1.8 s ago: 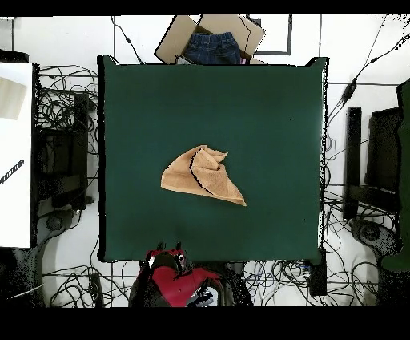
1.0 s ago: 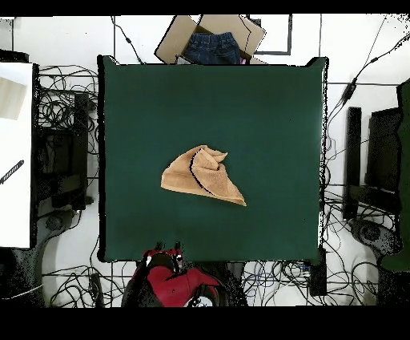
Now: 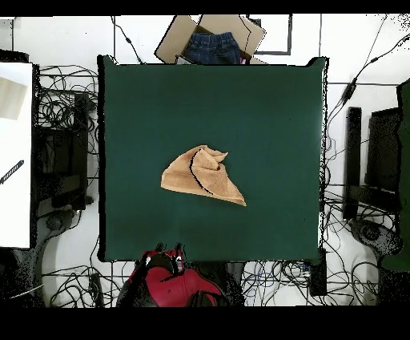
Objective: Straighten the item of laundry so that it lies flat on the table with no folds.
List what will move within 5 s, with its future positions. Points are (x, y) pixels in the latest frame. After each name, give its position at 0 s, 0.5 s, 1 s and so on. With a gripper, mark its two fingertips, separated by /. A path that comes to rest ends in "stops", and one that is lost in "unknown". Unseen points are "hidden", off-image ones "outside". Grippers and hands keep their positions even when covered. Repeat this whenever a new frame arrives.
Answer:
gripper: (163, 244)/(176, 243) (163, 244)/(176, 243) (163, 244)/(176, 243) (164, 247)/(177, 246) (167, 251)/(179, 250) (163, 250)/(175, 250) (164, 247)/(176, 247) (163, 250)/(175, 249) (155, 258)/(167, 256) (151, 263)/(164, 261) (156, 260)/(169, 259)

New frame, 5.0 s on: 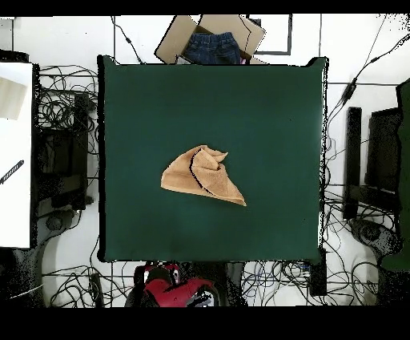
gripper: (156, 260)/(169, 259) (159, 261)/(171, 260) (158, 256)/(171, 256) (158, 252)/(171, 252) (158, 248)/(170, 248) (158, 241)/(170, 240) (159, 232)/(171, 232) (160, 221)/(171, 220) (160, 209)/(172, 208) (163, 205)/(175, 204) (163, 202)/(175, 202)

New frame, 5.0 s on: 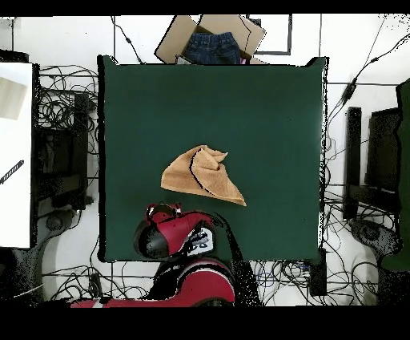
gripper: (163, 202)/(175, 202) (160, 199)/(172, 199) (162, 193)/(173, 193) (162, 189)/(174, 188) (163, 186)/(174, 186) (163, 186)/(174, 186) (159, 184)/(171, 183) (159, 184)/(170, 183) (159, 184)/(170, 183) (159, 183)/(170, 182) (158, 179)/(170, 179)

